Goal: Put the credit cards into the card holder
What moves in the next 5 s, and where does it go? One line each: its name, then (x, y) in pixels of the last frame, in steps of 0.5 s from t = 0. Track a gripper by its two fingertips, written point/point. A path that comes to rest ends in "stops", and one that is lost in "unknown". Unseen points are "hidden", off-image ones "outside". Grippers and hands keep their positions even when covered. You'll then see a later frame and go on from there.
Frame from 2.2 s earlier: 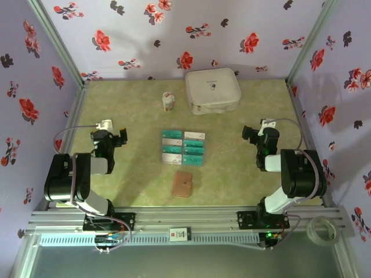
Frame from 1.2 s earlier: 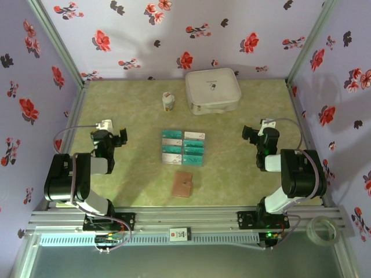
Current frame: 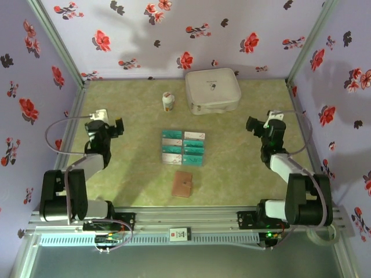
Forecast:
clear rack of teal and white cards: (183, 148) (183, 148) (183, 148) (183, 148) (186, 146) (198, 141) (204, 138) (209, 135) stops
robot's left gripper: (95, 122)/(116, 119) (104, 121)/(123, 113) (137, 139)/(154, 135) (152, 152)/(168, 150) (161, 149)/(178, 147) (174, 140)/(190, 139) (190, 127)/(205, 126) (175, 126)/(191, 125) (158, 135)/(175, 131) (151, 146)/(168, 141) (149, 148)/(167, 143)
robot's right gripper: (254, 118)/(273, 124) (253, 118)/(269, 129) (215, 145)/(234, 147) (204, 161)/(223, 158) (207, 157)/(227, 155) (215, 153)/(236, 154) (223, 151)/(244, 154) (225, 151)/(245, 156) (203, 167)/(219, 169) (191, 179)/(202, 181) (188, 188)/(196, 189)

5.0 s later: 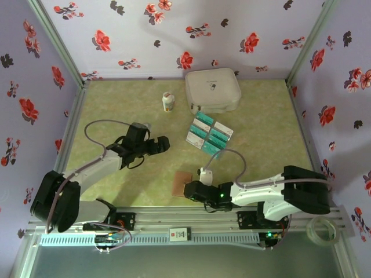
brown leather card holder: (183, 184) (183, 184) (180, 184) (178, 184) (173, 185) (172, 186) (172, 186) (172, 186) (172, 186) (171, 186) (166, 186)
robot's left gripper: (149, 148)/(167, 143) (149, 149)/(166, 145) (149, 150)/(166, 145) (149, 150)/(166, 146) (149, 150)/(166, 146) (148, 158)/(165, 152) (151, 176)/(167, 169) (156, 180)/(172, 173) stops
robot's right gripper: (188, 188)/(196, 189) (185, 187)/(193, 188) (182, 187)/(190, 188) (182, 188)/(188, 189) (186, 176)/(186, 176) (184, 176)/(191, 179) (182, 187)/(189, 188) (180, 187)/(186, 188) (179, 187)/(185, 188) (177, 187)/(182, 188) (171, 191)/(172, 191)

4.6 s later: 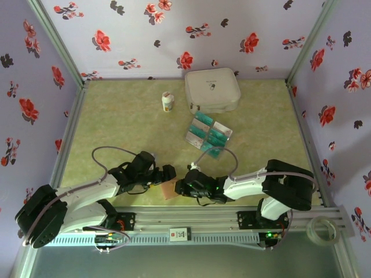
brown leather card holder: (171, 186) (165, 186) (175, 167) (181, 150) (173, 141) (169, 139) (170, 138) (169, 140) (168, 143) (166, 145) (165, 147)
robot's left gripper: (159, 180)/(175, 174) (158, 179)/(174, 173) (152, 151)/(167, 143) (155, 145)/(169, 137) (165, 132)/(173, 121) (168, 129)/(171, 122) (169, 126)/(170, 123) (169, 127)/(169, 126) (168, 129)/(168, 129) (166, 130)/(167, 130) (165, 133)/(166, 132)
robot's right gripper: (176, 187)/(181, 188) (172, 190)/(172, 190) (179, 170)/(179, 170) (186, 153)/(186, 153) (178, 145)/(178, 145) (174, 144)/(174, 144) (176, 145)/(176, 145) (175, 144)/(178, 147) (186, 145)/(197, 148) (168, 143)/(183, 143) (174, 148)/(187, 147)

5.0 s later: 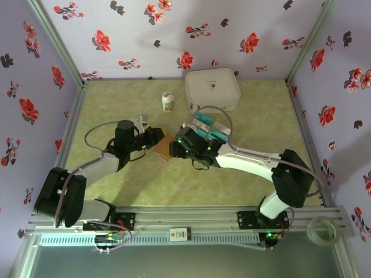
brown leather card holder: (165, 147) (166, 147) (166, 147) (166, 147) (168, 151) (164, 160) (168, 164) (171, 165) (175, 166) stops
robot's left gripper: (165, 133)/(166, 132) (165, 132)/(166, 132) (165, 132)/(166, 132) (165, 133)/(166, 132) (163, 139)/(169, 134) (160, 151)/(167, 146) (157, 155)/(165, 149) (155, 159)/(165, 155) (159, 159)/(165, 157) (166, 160)/(167, 160) (165, 160)/(166, 160)
robot's right gripper: (174, 147)/(186, 147) (189, 151)/(201, 152) (175, 149)/(183, 150) (181, 147)/(181, 147) (165, 137)/(165, 137) (170, 149)/(170, 149) (186, 157)/(186, 157) (194, 163)/(194, 163) (200, 166)/(200, 166) (202, 161)/(210, 163) (183, 160)/(190, 160)

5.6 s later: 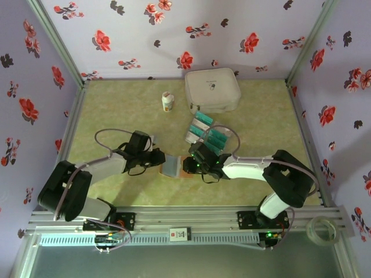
brown leather card holder: (177, 166) (176, 165) (175, 165) (174, 163) stops
robot's left gripper: (164, 159)/(165, 159) (161, 156)/(167, 154) (161, 156)/(163, 155) (163, 152)/(163, 152) (160, 152)/(160, 152) (159, 152)/(159, 152) (160, 151)/(160, 151) (160, 153)/(160, 153) (160, 154)/(160, 154) (152, 157)/(159, 156) (144, 160)/(154, 159)
robot's right gripper: (185, 165)/(189, 165) (185, 166)/(188, 167) (184, 165)/(186, 166) (180, 163)/(186, 164) (189, 156)/(197, 157) (183, 163)/(186, 164) (179, 164)/(180, 164) (184, 162)/(185, 162) (178, 158)/(179, 158) (180, 165)/(180, 165) (179, 165)/(179, 165)

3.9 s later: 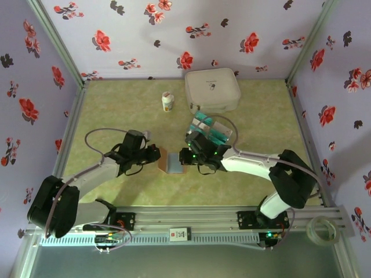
robot's left gripper: (160, 153)/(160, 153) (155, 156)/(160, 155) (144, 160)/(154, 158) (144, 160)/(154, 160) (142, 155)/(154, 155) (140, 147)/(155, 145) (152, 150)/(166, 146) (153, 157)/(166, 152) (159, 156)/(171, 152) (157, 163)/(168, 159) (155, 163)/(167, 161)
robot's right gripper: (181, 157)/(182, 157) (179, 165)/(180, 165) (179, 165)/(180, 165) (179, 165)/(179, 165) (179, 165)/(179, 165) (178, 165)/(178, 165) (178, 164)/(179, 164) (179, 164)/(180, 164) (179, 164)/(180, 164) (183, 157)/(184, 157) (183, 153)/(187, 154)

